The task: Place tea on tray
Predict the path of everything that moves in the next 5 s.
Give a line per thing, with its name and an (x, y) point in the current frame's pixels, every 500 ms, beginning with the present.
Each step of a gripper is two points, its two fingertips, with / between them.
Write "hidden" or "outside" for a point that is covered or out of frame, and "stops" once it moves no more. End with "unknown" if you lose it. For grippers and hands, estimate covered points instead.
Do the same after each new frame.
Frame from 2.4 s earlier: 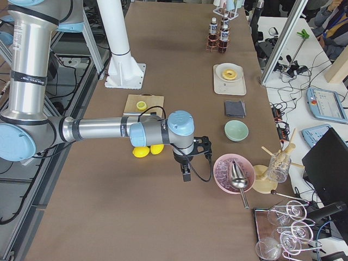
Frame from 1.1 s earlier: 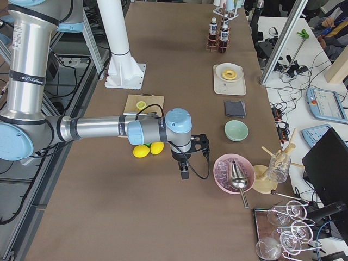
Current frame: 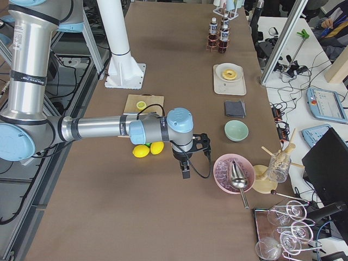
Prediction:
robot's left gripper: outside outside outside outside/(197, 0) (202, 6)/(200, 9) (205, 14)/(203, 18) (208, 15)/(205, 19) (212, 17)/(210, 21) (216, 16)/(213, 21) (216, 18)/(214, 23) (215, 21)/(214, 23)
robot's right gripper: (183, 158)/(186, 176) (183, 158)/(186, 176) (183, 157)/(186, 175) (181, 156)/(184, 174) (180, 154)/(184, 172) (180, 152)/(184, 169) stops

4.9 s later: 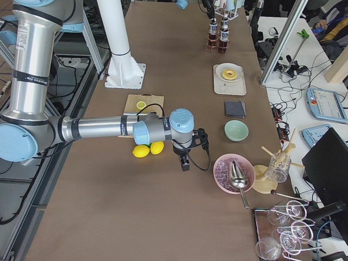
dark tea bottle with white cap: (213, 33) (213, 29) (214, 20) (213, 10) (207, 17) (201, 23) (194, 35) (190, 44) (185, 53) (184, 60) (182, 62)
robot's left gripper: (215, 21)/(214, 23) (215, 20)/(214, 22) (218, 9)/(217, 11) outside outside (203, 9)/(202, 9) (198, 20)/(197, 21) (191, 31)/(190, 34) (188, 41)/(187, 43) (187, 48)/(186, 50) (185, 51)/(184, 53)

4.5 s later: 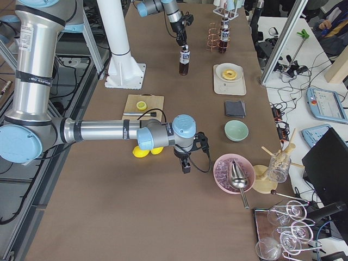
robot's left gripper: (187, 48)/(186, 51) (185, 51)/(184, 53) (184, 52)/(182, 55) (183, 53)/(182, 55) (182, 54)/(181, 57) (182, 54)/(180, 58) (183, 49)/(180, 57) (187, 39)/(183, 45) (192, 27)/(188, 33) (198, 19)/(194, 24) (204, 11)/(199, 16)
robot's right gripper: (179, 153)/(185, 170) (179, 154)/(184, 171) (179, 153)/(184, 170) (179, 153)/(184, 170) (179, 153)/(184, 170) (179, 153)/(184, 170) (182, 149)/(187, 166) (189, 133)/(193, 149) (189, 96)/(191, 112) (191, 65)/(191, 78) (186, 45)/(184, 56)

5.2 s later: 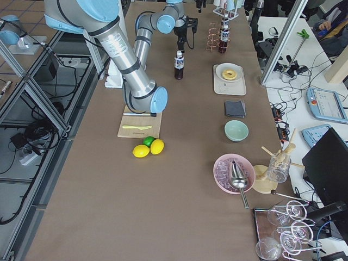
dark tea bottle with white cap: (179, 65) (179, 65) (179, 65) (179, 65) (179, 65) (179, 65) (181, 64) (193, 66) (212, 69) (227, 73) (234, 78)
robot's left gripper: (205, 9)/(200, 14) (205, 8)/(201, 13) (205, 8)/(201, 13) (205, 8)/(200, 13) (204, 8)/(200, 12) (204, 8)/(200, 12) (204, 8)/(200, 12) (204, 7)/(200, 12) (202, 1)/(198, 6) outside/(195, 1) outside/(193, 0)
robot's right gripper: (185, 43)/(183, 53) (182, 46)/(180, 55) (180, 49)/(179, 56) (179, 51)/(179, 55) (180, 51)/(180, 55) (181, 52)/(180, 56) (181, 53)/(181, 56) (191, 49)/(191, 52) (213, 54)/(213, 57) (234, 59)/(234, 62) (239, 64)/(239, 67)

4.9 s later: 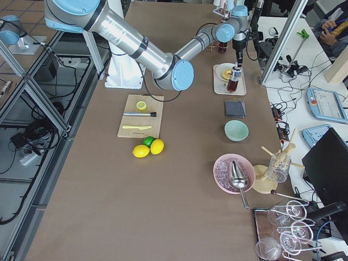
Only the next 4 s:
robot's left gripper: outside/(193, 1) outside/(192, 0) outside/(192, 0) outside/(193, 1) outside/(195, 1) outside/(196, 1) outside outside outside
robot's right gripper: (239, 64)/(239, 67) (236, 64)/(237, 67) (235, 64)/(236, 68) (237, 56)/(238, 66) (228, 71)/(231, 82) (212, 104)/(215, 118) (191, 144)/(194, 161) (180, 168)/(183, 187) (182, 166)/(185, 185)

